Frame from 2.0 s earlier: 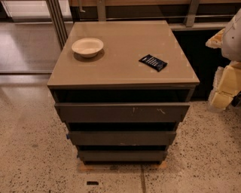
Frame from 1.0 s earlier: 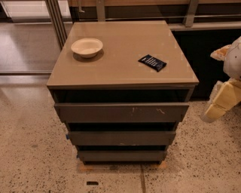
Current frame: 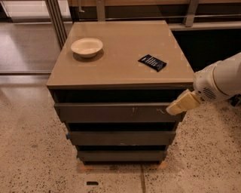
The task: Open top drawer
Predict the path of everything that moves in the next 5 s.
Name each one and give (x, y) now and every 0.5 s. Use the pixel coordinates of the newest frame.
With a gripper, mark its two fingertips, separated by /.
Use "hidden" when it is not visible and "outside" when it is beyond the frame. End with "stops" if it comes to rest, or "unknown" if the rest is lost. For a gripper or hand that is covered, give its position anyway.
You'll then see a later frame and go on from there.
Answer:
robot gripper: (168, 111)/(193, 75) (173, 101)/(184, 84) (178, 93)/(180, 91) (170, 102)/(172, 99) (161, 111)/(164, 108) (155, 116)/(157, 112) (155, 115)/(157, 112) (156, 109)/(159, 106) (158, 103)/(161, 100) (159, 99)/(162, 96) (158, 98)/(161, 96)

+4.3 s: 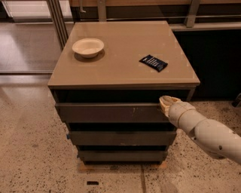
gray top drawer: (122, 107) (122, 107) (122, 107) (122, 107) (122, 109) (122, 110) (122, 113) (122, 114) (122, 115) (122, 116) (122, 118)
robot gripper: (160, 99)/(163, 96) (159, 99)/(162, 96) (157, 98)/(160, 95) (157, 98)/(160, 96) (155, 100)/(157, 97) (158, 103)/(160, 100) (160, 105)/(162, 103) (160, 108)/(162, 105) (156, 110)/(157, 107) (156, 112)/(157, 110) (156, 115)/(158, 112)

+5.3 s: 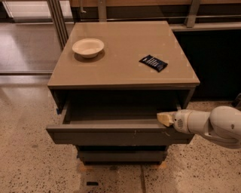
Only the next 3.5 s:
gray top drawer: (122, 119) (122, 122) (122, 124) (122, 126) (122, 127) stops
robot gripper: (157, 116)/(158, 113) (158, 119)/(159, 116) (159, 124)/(161, 122) (160, 127)/(162, 125) (160, 129)/(162, 126) (164, 129)/(166, 126) (165, 129)/(168, 126) (163, 129)/(171, 124)

